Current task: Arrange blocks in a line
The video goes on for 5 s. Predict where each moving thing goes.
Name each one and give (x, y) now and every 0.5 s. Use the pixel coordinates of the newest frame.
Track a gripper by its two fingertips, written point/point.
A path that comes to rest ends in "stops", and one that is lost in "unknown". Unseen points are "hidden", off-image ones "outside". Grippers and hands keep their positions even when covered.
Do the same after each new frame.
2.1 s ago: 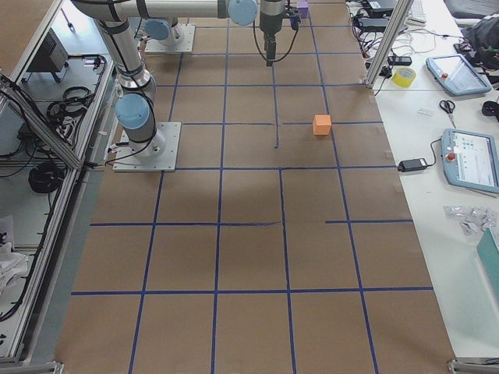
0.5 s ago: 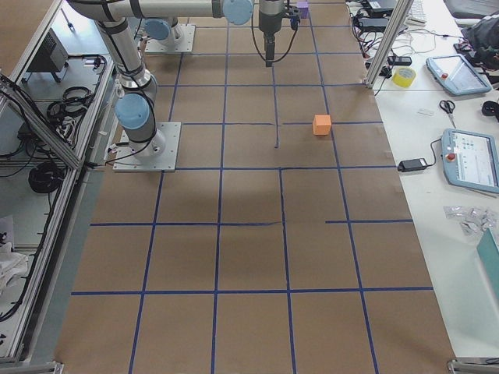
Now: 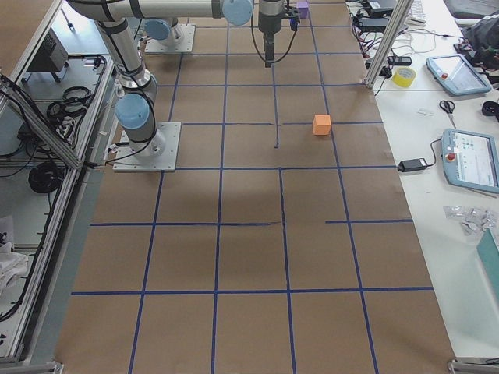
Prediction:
orange block: (322, 125) (322, 125) (322, 125) (322, 125) (322, 125) (322, 125) (322, 125) (322, 125) (322, 124) (324, 111) (325, 99)
robot's right gripper: (267, 52)/(268, 67) (271, 53)/(272, 68) (273, 56)/(274, 72) (285, 65)/(287, 80) (304, 84)/(309, 99) (319, 99)/(323, 114) (324, 109)/(327, 124) (323, 113)/(325, 128) (321, 119)/(324, 133) (323, 120)/(325, 129) (324, 95)/(326, 104)

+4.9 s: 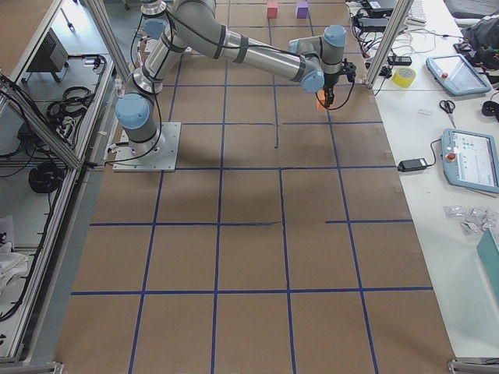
orange block: (325, 100) (320, 90) (314, 80) (311, 75) (309, 75) stops
robot's left gripper: outside outside outside outside outside outside outside outside outside (293, 4)/(295, 12) (300, 36)/(302, 44)
robot's right gripper: (325, 98)/(327, 107) (318, 81)/(318, 89) (315, 75)/(315, 83) (310, 74)/(310, 81) (308, 74)/(308, 82) (308, 70)/(308, 82) (310, 59)/(309, 71) (310, 54)/(313, 68) (288, 57)/(290, 72) (271, 62)/(270, 78) (269, 58)/(268, 73)

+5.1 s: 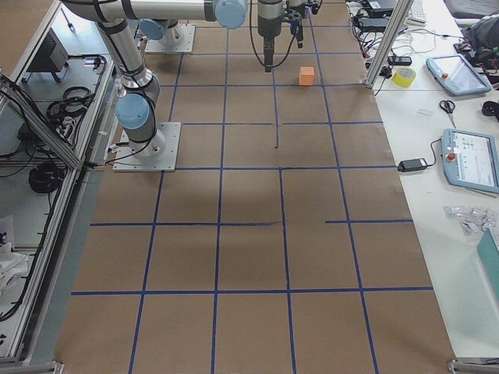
orange block: (306, 76) (306, 76) (306, 76) (306, 76) (307, 72) (308, 69) (308, 53) (307, 23) (300, 10) (293, 2) (289, 7)
robot's left gripper: (301, 40)/(303, 49) (306, 58)/(308, 67) (305, 68)/(308, 77) (310, 66)/(313, 74) (308, 67)/(312, 76) (306, 72)/(308, 80) (312, 56)/(313, 63) (309, 24)/(310, 29) (300, 6)/(303, 10) (295, 3)/(297, 7) (289, 3)/(291, 8)

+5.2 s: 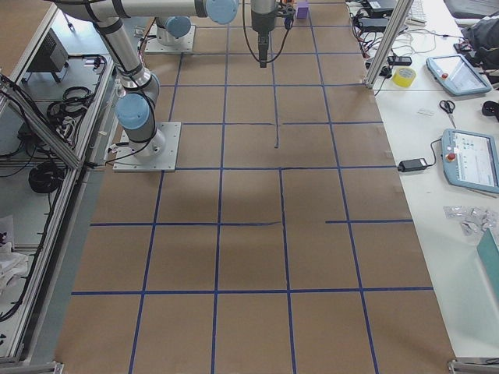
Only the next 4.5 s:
robot's left gripper: (288, 3)/(290, 8) (287, 7)/(289, 11) (287, 11)/(288, 15) (286, 12)/(287, 16) (286, 5)/(288, 12) outside/(285, 3) outside/(279, 3) outside outside outside

